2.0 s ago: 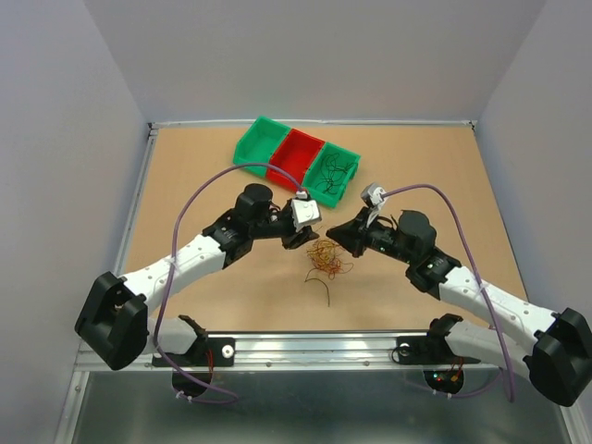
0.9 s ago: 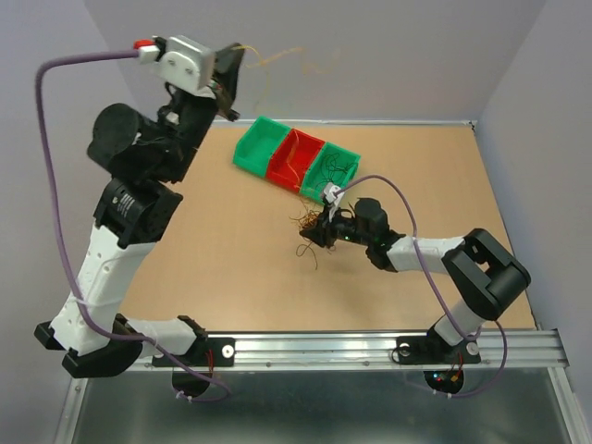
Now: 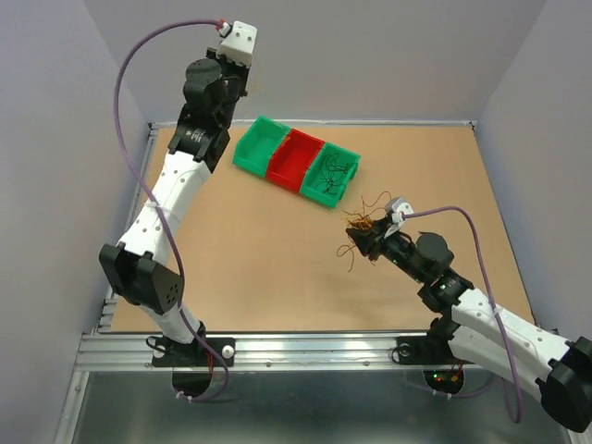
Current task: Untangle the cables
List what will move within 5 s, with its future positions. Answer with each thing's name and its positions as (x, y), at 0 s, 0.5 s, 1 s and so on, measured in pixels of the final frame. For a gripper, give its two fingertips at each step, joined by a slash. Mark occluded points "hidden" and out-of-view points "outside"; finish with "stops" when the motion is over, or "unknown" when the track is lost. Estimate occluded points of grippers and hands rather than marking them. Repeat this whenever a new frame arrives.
green and red three-compartment bin: (295, 161) (295, 161) (295, 161) (295, 161) (297, 162) (301, 183) (302, 189) stops
tangle of red and yellow cables: (364, 225) (379, 223) (380, 223) (380, 223) (369, 229) (368, 229) (359, 233) (349, 242) (342, 246) (338, 247) (336, 249)
thin yellow cable: (252, 97) (282, 132) (290, 154) (293, 159) (298, 160) (303, 176) stops
thin dark brown cable: (357, 239) (370, 236) (371, 236) (371, 237) (362, 243) (361, 243) (353, 248) (344, 258) (338, 262) (333, 264) (325, 250)
thin red cable: (365, 226) (380, 224) (380, 224) (380, 224) (370, 231) (369, 231) (360, 235) (351, 244) (344, 248) (340, 249) (338, 251)
thin yellow cable: (363, 223) (377, 221) (378, 221) (378, 222) (367, 228) (367, 228) (357, 232) (347, 239) (340, 243) (336, 244) (334, 246)
robot's left gripper: (237, 56)/(237, 56) (273, 82)/(273, 82) (284, 119)/(284, 119) (290, 141)/(290, 141) (301, 170)/(303, 172) (297, 196)/(306, 201) (280, 169)/(304, 183) (303, 196)/(314, 226) (325, 224)/(328, 247) (328, 233)/(330, 243) (320, 216)/(320, 216)
robot's right gripper: (346, 227)/(350, 223) (360, 224)/(364, 222) (362, 225)/(366, 222) (361, 226)/(365, 224) (353, 234)/(358, 232) (352, 234)/(356, 232) (343, 239)/(349, 236) (333, 252)/(337, 247) (326, 254)/(329, 251) (322, 252)/(324, 249) (321, 258)/(326, 252)

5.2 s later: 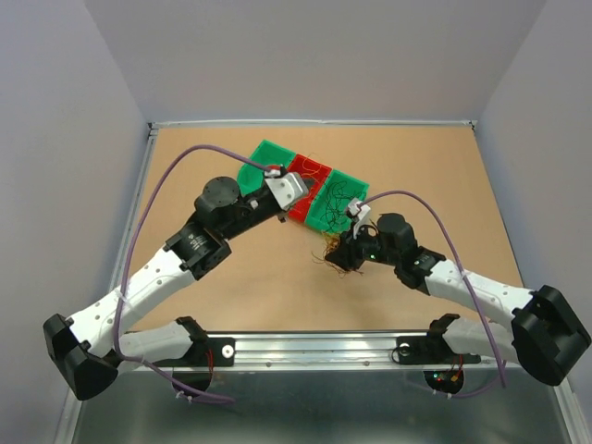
tangle of red and yellow cables: (335, 252) (329, 263) (325, 271) (324, 272) (325, 272) (325, 272) (325, 272) (325, 272) (325, 272) (325, 272) (324, 266)
thin dark brown cable: (320, 237) (272, 108) (280, 128) (307, 151) (333, 174) (338, 191) (337, 200) stops
thin red cable: (337, 253) (330, 264) (326, 271) (327, 270) (328, 267) (328, 267) (328, 267) (328, 267) (328, 267) (328, 267) (325, 262)
thin yellow cable: (333, 248) (327, 261) (323, 269) (322, 271) (322, 271) (322, 271) (322, 271) (322, 271) (322, 271) (322, 271) (322, 265)
robot's left gripper: (313, 180)/(313, 180) (239, 67)/(239, 67) (258, 80)/(258, 80) (307, 130)/(307, 130) (325, 150)/(325, 150) (340, 185)/(340, 185) (337, 207)/(337, 207) (325, 168)/(342, 186) (317, 211)/(328, 235) (329, 231)/(338, 253) (340, 239)/(340, 239)
robot's right gripper: (323, 258)/(327, 253) (323, 257)/(328, 250) (318, 262)/(334, 242) (352, 229)/(377, 218) (362, 227)/(389, 221) (364, 226)/(390, 222) (365, 226)/(391, 222) (363, 230)/(390, 226) (360, 237)/(386, 233) (371, 231)/(396, 230) (370, 232)/(395, 231)

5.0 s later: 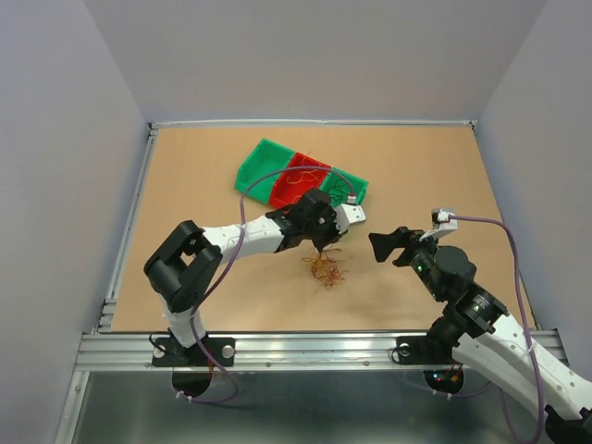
tangle of red and yellow cables: (324, 266) (322, 241) (316, 247) (310, 254) (307, 258) (306, 270) (303, 284) (299, 294) stops
thin red cable: (325, 262) (322, 238) (305, 214) (288, 190) (248, 170) (191, 142) (169, 110) (222, 127) (220, 119) (228, 118) (241, 137)
thin yellow cable: (322, 265) (321, 241) (314, 249) (308, 257) (306, 263) (306, 273) (305, 283) (302, 293) stops
robot's left gripper: (339, 239)/(339, 239) (336, 224)/(336, 224) (337, 216)/(337, 216) (279, 106)/(279, 106) (166, 44)/(166, 44) (70, 23)/(70, 23) (148, 26)/(148, 26) (200, 48)/(200, 48) (196, 22)/(196, 22) (209, 30)/(209, 30) (245, 105)/(245, 105)
robot's right gripper: (370, 233)/(395, 231) (347, 248)/(368, 233) (313, 266)/(322, 249) (307, 262)/(307, 260) (314, 271)/(314, 270) (316, 273)/(316, 273) (317, 293)/(314, 265) (316, 289)/(315, 259) stops

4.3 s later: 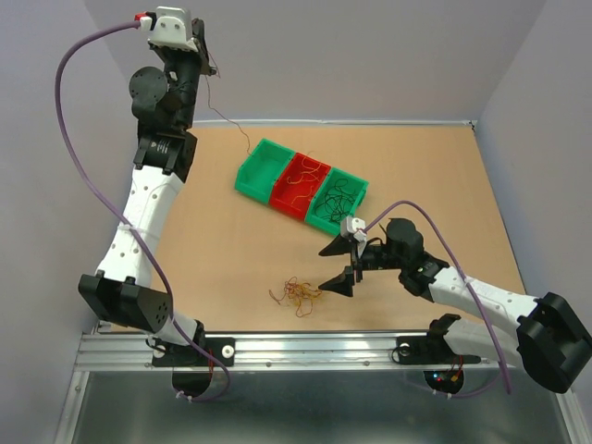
thin red cable: (223, 111) (236, 129) (248, 148) (253, 154) (247, 157) (244, 157) (246, 155) (256, 163) (261, 169) (265, 173) (267, 173)
robot's left gripper: (199, 20)/(199, 20) (229, 72)/(229, 72) (256, 112)/(256, 112) (253, 100)/(253, 100) (257, 120)/(257, 120) (251, 120)/(251, 120) (254, 122)/(254, 122) (263, 137)/(263, 137) (272, 157)/(272, 157) (279, 159)/(279, 159) (277, 175)/(281, 176)
robot's right gripper: (317, 288)/(317, 258) (318, 289)/(318, 259) (318, 289)/(317, 259) (301, 252)/(312, 233) (259, 196)/(271, 179) (248, 183)/(257, 171) (253, 169)/(253, 169) (273, 154)/(273, 154) (278, 159)/(285, 159) (301, 167)/(310, 167) (339, 170)/(351, 169)

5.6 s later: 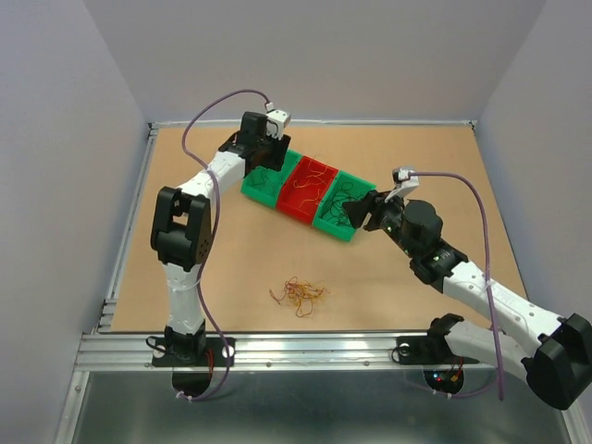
tangle of red and yellow cables: (299, 294) (299, 294) (299, 294) (299, 294) (299, 294) (305, 285) (320, 262) (327, 253) (327, 252) (330, 256) (330, 266)
thin yellow cable: (302, 293) (302, 293) (302, 293) (302, 293) (302, 293) (308, 283) (323, 258) (331, 248) (295, 210) (275, 206) (250, 208)
robot's left gripper: (267, 156)/(282, 163) (276, 175)/(295, 194) (307, 247)/(308, 277) (324, 254)/(321, 285) (333, 283)/(328, 306) (329, 292)/(329, 292) (338, 249)/(338, 249) (355, 233)/(355, 233) (267, 136)/(267, 136) (155, 101)/(155, 101) (99, 108)/(99, 108)
robot's right gripper: (342, 202)/(358, 199) (334, 222)/(356, 214) (340, 218)/(363, 211) (343, 217)/(366, 210) (352, 212)/(376, 206) (356, 215)/(380, 208) (344, 245)/(363, 221) (331, 255)/(335, 240) (332, 249)/(332, 249) (338, 259)/(338, 259) (342, 273)/(342, 266)

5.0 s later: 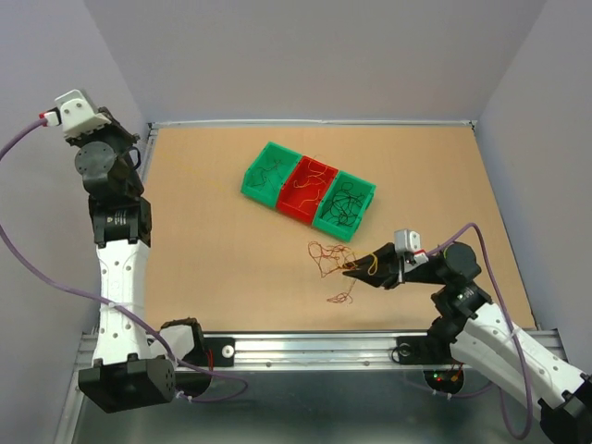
tangle of red and yellow cables: (338, 265) (215, 267) (219, 263) (259, 272) (263, 248) (295, 262) (328, 278) (332, 285) (330, 280) (334, 279) (345, 277)
thin yellow cable: (254, 208) (188, 209) (217, 206) (249, 191) (230, 157) (223, 184) (220, 213) (308, 249) (323, 267) (321, 260) (315, 233)
robot's left gripper: (102, 108)/(102, 108) (158, 112)/(158, 112) (224, 123)/(224, 123) (243, 101)/(243, 101) outside outside (215, 79)/(215, 79) (312, 228)/(312, 229) (314, 236)/(314, 259) (319, 241)/(317, 261) (324, 242)/(324, 242)
robot's right gripper: (342, 273)/(342, 268) (341, 283)/(344, 245) (282, 246)/(291, 221) (227, 232)/(238, 210) (239, 243)/(241, 239) (278, 251)/(280, 249) (319, 255)/(319, 255) (322, 263)/(322, 263) (319, 259)/(319, 259) (319, 260)/(319, 260) (329, 256)/(329, 256)

